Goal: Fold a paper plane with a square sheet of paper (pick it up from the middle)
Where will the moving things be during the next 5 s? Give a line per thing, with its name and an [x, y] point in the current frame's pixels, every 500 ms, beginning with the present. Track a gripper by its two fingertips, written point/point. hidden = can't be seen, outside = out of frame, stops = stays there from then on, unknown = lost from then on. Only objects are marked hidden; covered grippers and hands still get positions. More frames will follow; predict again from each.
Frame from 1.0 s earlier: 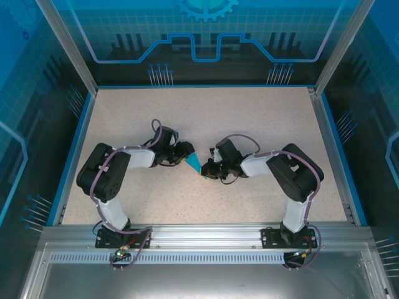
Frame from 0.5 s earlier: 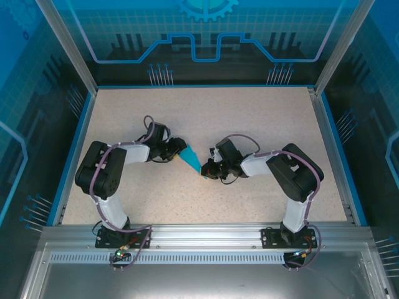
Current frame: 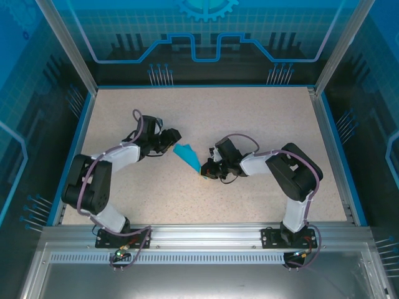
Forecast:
robot's left gripper: [173, 143]/[180, 138] [190, 154]/[196, 150] [183, 152]/[188, 148] [178, 150]/[183, 146] [172, 148]/[178, 143] [176, 149]/[187, 144] [181, 160]/[190, 157] [174, 161]/[185, 157] [179, 155]/[190, 150] [176, 161]/[181, 159] [176, 162]/[180, 160]
robot's right gripper: [201, 175]/[201, 175] [201, 175]/[201, 175] [201, 175]/[201, 175] [200, 175]/[200, 175] [200, 175]/[200, 175] [205, 162]/[208, 163] [199, 161]/[204, 162] [198, 164]/[203, 164] [198, 164]/[203, 164] [193, 166]/[199, 165] [192, 169]/[193, 169]

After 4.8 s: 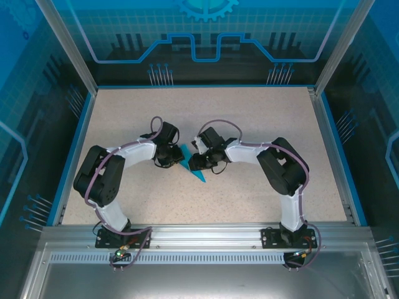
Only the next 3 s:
blue folded paper: [190, 161] [199, 154] [206, 158] stops
robot's left gripper: [176, 162]/[181, 160] [173, 158]/[180, 154] [170, 159]/[178, 155] [164, 157]/[172, 153] [115, 154]/[136, 145] [126, 142]/[147, 139] [126, 141]/[147, 138]
robot's right gripper: [190, 168]/[195, 167] [203, 161]/[203, 161] [211, 166]/[213, 165] [209, 158]/[219, 157] [266, 143]/[286, 145] [259, 149]/[279, 145] [258, 141]/[279, 138]

